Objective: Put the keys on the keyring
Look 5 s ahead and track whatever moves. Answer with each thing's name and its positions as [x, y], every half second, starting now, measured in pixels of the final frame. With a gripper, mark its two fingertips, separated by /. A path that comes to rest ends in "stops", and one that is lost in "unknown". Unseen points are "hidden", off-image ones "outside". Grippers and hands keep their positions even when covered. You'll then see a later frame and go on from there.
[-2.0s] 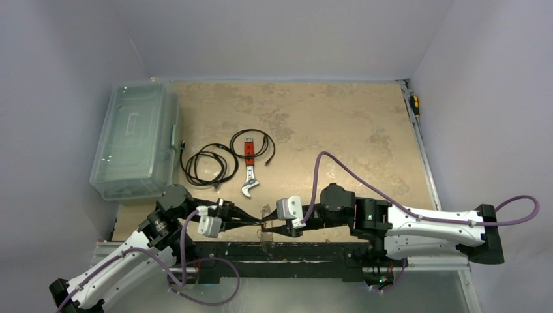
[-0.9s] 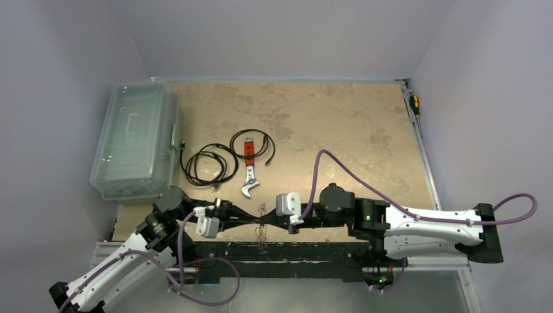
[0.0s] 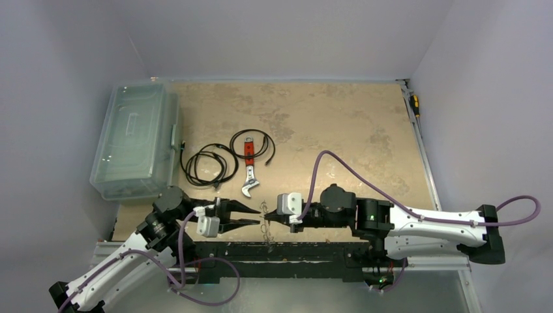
metal keyring plate with rings: [266, 225] [265, 224] [265, 223] [264, 222] [263, 222] [261, 222] [261, 221] [260, 220] stops
robot's right gripper: [264, 216]/[264, 216] [264, 216]/[264, 216] [263, 217]/[263, 217] [269, 218]/[270, 206] [267, 218]/[268, 208] [264, 218]/[264, 208] [263, 220]/[264, 209] [263, 221]/[263, 212] stops

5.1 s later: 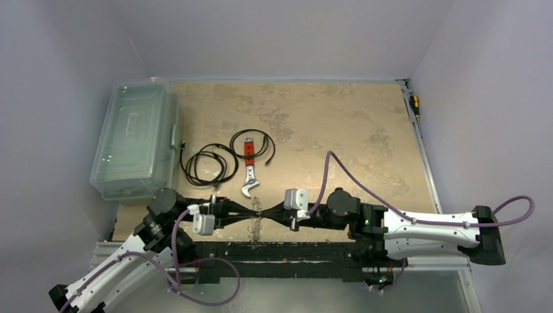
metal keyring plate with rings: [256, 220] [264, 224] [268, 224] [279, 227] [272, 227] [273, 230] [276, 231] [272, 231] [271, 231] [261, 214] [264, 221]
red-headed key: [260, 216] [269, 220] [275, 218] [280, 220] [280, 221] [279, 222] [278, 222] [278, 221] [279, 221] [265, 210] [264, 215]
robot's left gripper: [259, 213]/[259, 215] [259, 190]/[260, 223] [261, 172]/[266, 205] [261, 183]/[264, 212] [277, 215]/[274, 234] [274, 210]/[273, 225] [274, 211]/[273, 221] [275, 215]/[275, 218] [275, 215]/[275, 216] [263, 204]/[263, 206] [263, 209]/[263, 210]
robot's right gripper: [259, 214]/[259, 214] [267, 216]/[267, 216] [271, 213]/[271, 213] [281, 217]/[281, 217] [278, 216]/[278, 216] [277, 219]/[277, 219] [277, 219]/[277, 219] [276, 218]/[276, 218] [276, 218]/[276, 215] [281, 215]/[282, 203] [268, 214]/[268, 204]

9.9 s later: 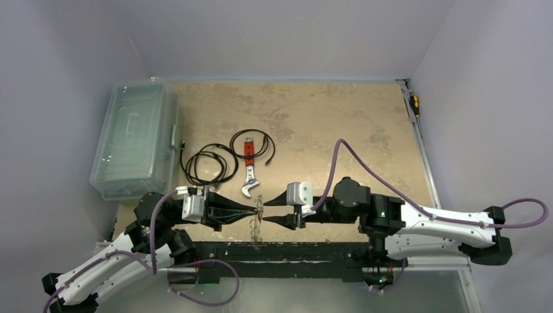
metal keyring plate with rings: [257, 220] [257, 221] [256, 221] [258, 222] [263, 223] [267, 224] [266, 222] [267, 227] [264, 226] [260, 219] [257, 219]
red-headed key: [260, 216] [260, 216] [259, 215] [261, 216] [265, 216] [269, 217] [269, 217] [272, 217] [262, 217] [261, 215] [261, 213]
robot's right gripper: [262, 217]/[263, 205] [258, 213]/[259, 204] [256, 211]/[256, 211] [256, 212]/[256, 212] [263, 213]/[263, 213] [268, 216]/[268, 216] [266, 215]/[266, 215] [266, 217]/[266, 209] [269, 221]/[268, 206] [262, 214]/[262, 206] [262, 214]/[262, 206]

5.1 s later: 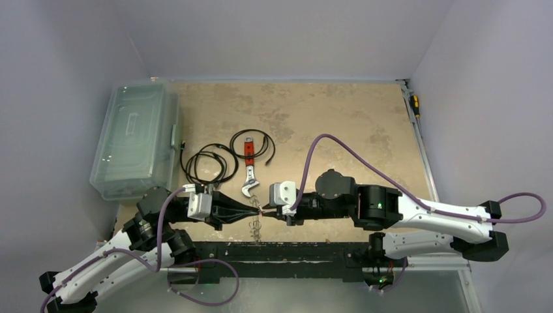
metal keyring plate with rings: [256, 220] [258, 222] [258, 218] [258, 224] [259, 226] [262, 225] [264, 225] [266, 225] [270, 227] [270, 226] [268, 223]
red-headed key: [261, 212] [262, 215] [264, 214] [260, 217] [260, 217] [264, 216] [268, 215] stops
robot's left gripper: [259, 210]/[259, 211] [259, 209]/[259, 210] [259, 208]/[259, 209] [258, 208]/[258, 210] [258, 208]/[258, 209] [257, 207]/[257, 209] [253, 199]/[254, 219] [254, 197]/[255, 216] [265, 201]/[264, 213] [268, 204]/[268, 212] [269, 205]/[269, 212]

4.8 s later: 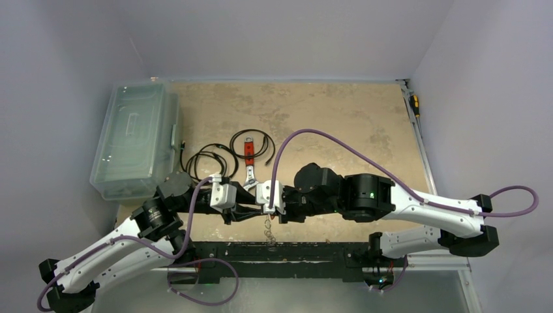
metal keyring plate with rings: [269, 226] [269, 224] [267, 221] [264, 222] [262, 225] [261, 223] stops
red-headed key: [272, 216] [272, 215] [271, 215] [268, 217] [265, 219] stops
robot's left gripper: [269, 205]/[268, 211] [269, 208]/[269, 212] [267, 212]/[267, 214] [264, 216]/[264, 217] [263, 214]/[263, 216] [262, 214]/[262, 215] stops
robot's right gripper: [269, 210]/[269, 210] [269, 210]/[269, 210] [267, 214]/[267, 201] [270, 216]/[270, 198] [264, 221]/[263, 205] [263, 219]/[264, 205] [264, 213]/[264, 212] [265, 215]/[265, 214] [265, 220]/[266, 210] [262, 219]/[263, 207] [257, 217]/[258, 212]

